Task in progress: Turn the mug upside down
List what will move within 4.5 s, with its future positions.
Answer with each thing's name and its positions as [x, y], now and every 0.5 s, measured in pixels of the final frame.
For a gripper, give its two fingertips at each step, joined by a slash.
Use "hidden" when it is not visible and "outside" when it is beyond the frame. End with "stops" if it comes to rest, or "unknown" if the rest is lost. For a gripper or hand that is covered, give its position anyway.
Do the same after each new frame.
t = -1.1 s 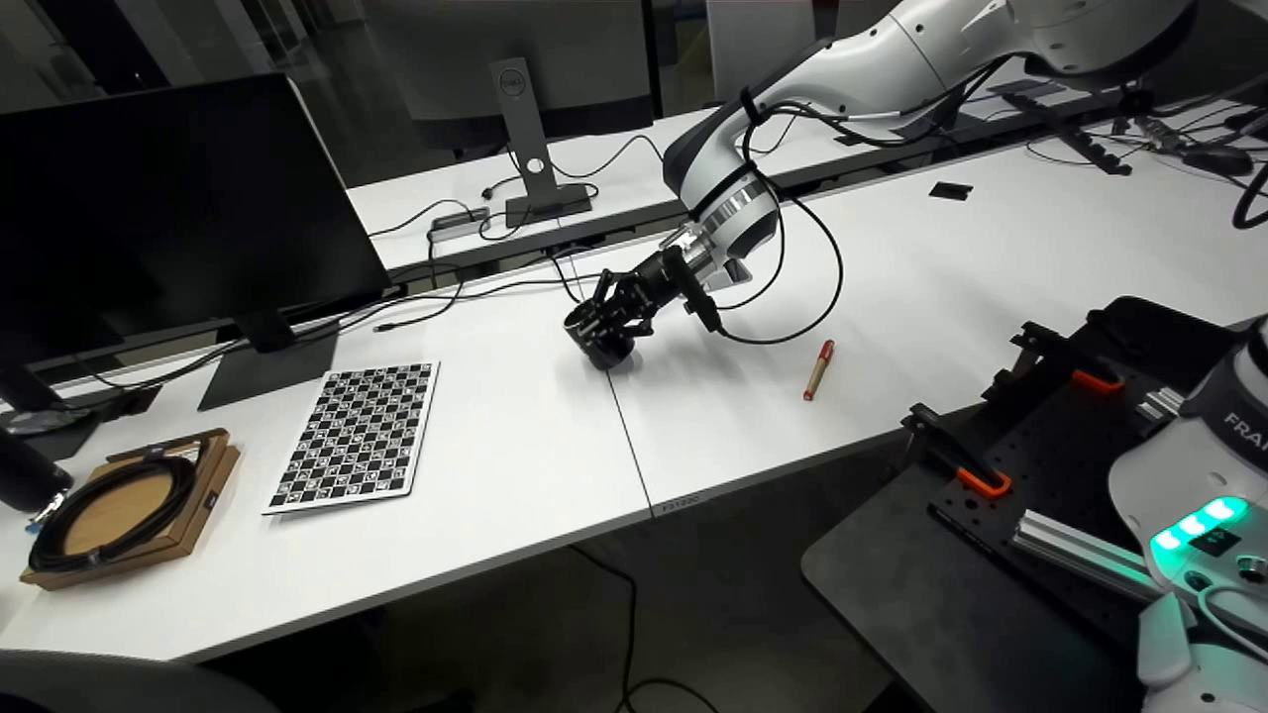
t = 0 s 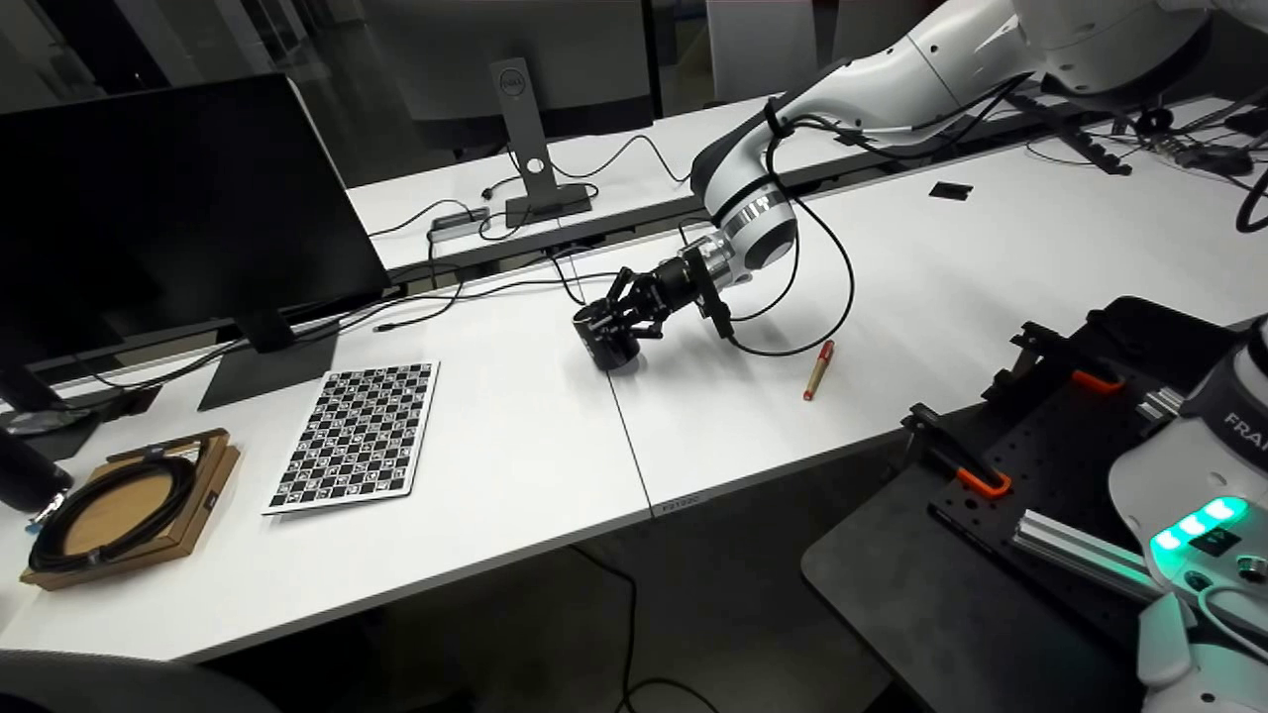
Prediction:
gripper: [598, 340]/[593, 333] [598, 341]/[594, 333] [612, 363]/[593, 332] [623, 365]/[596, 323] [632, 336]/[603, 296] [638, 324]/[605, 292] [633, 297]/[595, 273] [636, 276]/[595, 264] [648, 276]/[609, 273] [697, 268]/[661, 276]

